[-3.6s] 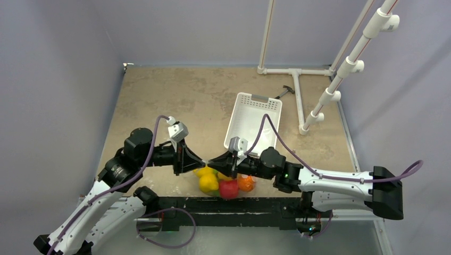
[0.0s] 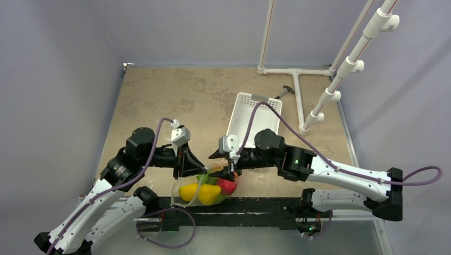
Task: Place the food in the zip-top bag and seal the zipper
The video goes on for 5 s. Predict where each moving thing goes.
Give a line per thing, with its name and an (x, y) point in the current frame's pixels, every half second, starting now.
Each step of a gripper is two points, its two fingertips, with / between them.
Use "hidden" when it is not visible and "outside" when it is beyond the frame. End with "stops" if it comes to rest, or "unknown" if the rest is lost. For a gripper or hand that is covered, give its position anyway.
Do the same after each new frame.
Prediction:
clear zip-top bag of toy fruit: (207, 186) (208, 185) (214, 184) (223, 182) (222, 182) (220, 182) (215, 182) (218, 182) (218, 182) stops
robot's left gripper: (207, 170)/(207, 171) (208, 170)/(208, 170) (209, 167)/(209, 167) (211, 161)/(211, 162) (210, 161)/(210, 162) (210, 162)/(210, 163) (209, 164)/(209, 164) (208, 164)/(208, 165) (208, 163)/(208, 163) (206, 165)/(206, 166) (206, 167)/(206, 167)
robot's right gripper: (209, 174)/(209, 159) (203, 179)/(203, 170) (204, 171)/(204, 171) (214, 167)/(214, 167) (211, 171)/(213, 158) (201, 173)/(203, 158) (198, 172)/(198, 168) (203, 168)/(203, 168) (214, 161)/(214, 161) (212, 163)/(214, 149) (205, 163)/(207, 152)

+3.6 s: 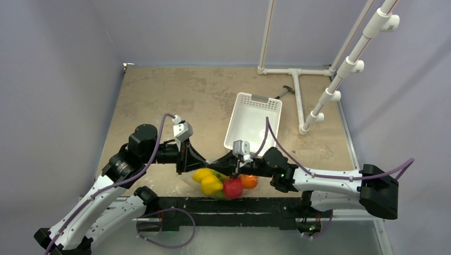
clear zip-top bag of toy fruit: (220, 182) (217, 182) (215, 182) (214, 182) (214, 182) (207, 180) (202, 173) (201, 173) (197, 176) (195, 177) (195, 180)
robot's left gripper: (208, 164)/(208, 164) (207, 163)/(207, 163) (206, 165)/(206, 166) (206, 167)/(206, 167) (206, 167)/(206, 167) (205, 163)/(206, 164) (203, 160)/(203, 160) (197, 162)/(197, 163) (193, 165)/(193, 165) (193, 167)/(193, 168) (193, 169)/(193, 169)
robot's right gripper: (207, 166)/(207, 166) (214, 162)/(214, 162) (210, 163)/(212, 148) (206, 163)/(207, 154) (206, 163)/(206, 163) (210, 155)/(210, 155) (217, 142)/(217, 142) (222, 138)/(222, 138) (218, 142)/(221, 137) (211, 153)/(216, 136) (202, 161)/(202, 144)

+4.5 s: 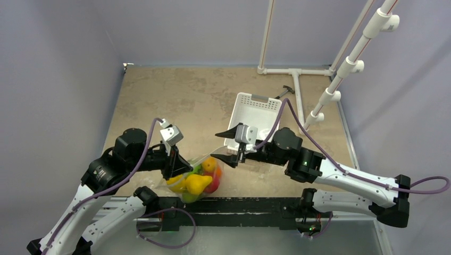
clear zip-top bag of toy fruit: (195, 178) (195, 180) (194, 182) (195, 177) (200, 169) (202, 162) (202, 160) (203, 161) (203, 166) (204, 171) (195, 167)
robot's left gripper: (193, 168)/(193, 168) (193, 169)/(193, 169) (193, 168)/(193, 169) (192, 164)/(192, 165) (188, 160)/(188, 161) (180, 160)/(180, 160) (173, 160)/(173, 160) (167, 155)/(171, 159) (163, 136)/(174, 147) (187, 141)/(195, 154) (194, 148)/(200, 157)
robot's right gripper: (211, 154)/(215, 136) (202, 161)/(201, 145) (200, 164)/(199, 159) (200, 158)/(200, 158) (207, 148)/(207, 148) (211, 139)/(211, 139) (213, 137)/(213, 137) (217, 135)/(217, 135) (215, 141)/(215, 141) (212, 153)/(212, 153) (203, 151)/(203, 151)

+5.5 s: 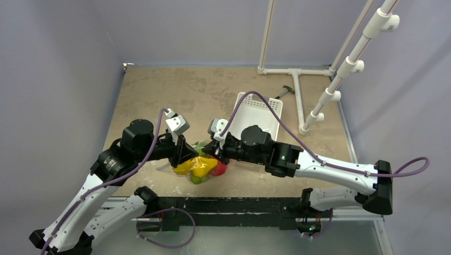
clear zip-top bag of toy fruit: (198, 163) (198, 163) (190, 140) (193, 137) (197, 136) (201, 134) (206, 138) stops
robot's left gripper: (198, 153)/(199, 153) (197, 150)/(197, 150) (185, 130)/(185, 130) (182, 110)/(182, 110) (197, 115)/(197, 115) (210, 127)/(210, 127) (218, 141)/(230, 148) (209, 136)/(227, 145) (195, 126)/(216, 134) (174, 118)/(196, 122) (169, 121)/(189, 122)
robot's right gripper: (202, 149)/(202, 149) (205, 146)/(208, 141) (220, 138)/(230, 126) (223, 137)/(234, 126) (224, 141)/(235, 129) (229, 139)/(242, 130) (224, 140)/(241, 135) (228, 139)/(245, 136) (237, 134)/(254, 133) (250, 101)/(269, 102) (260, 98)/(277, 93)

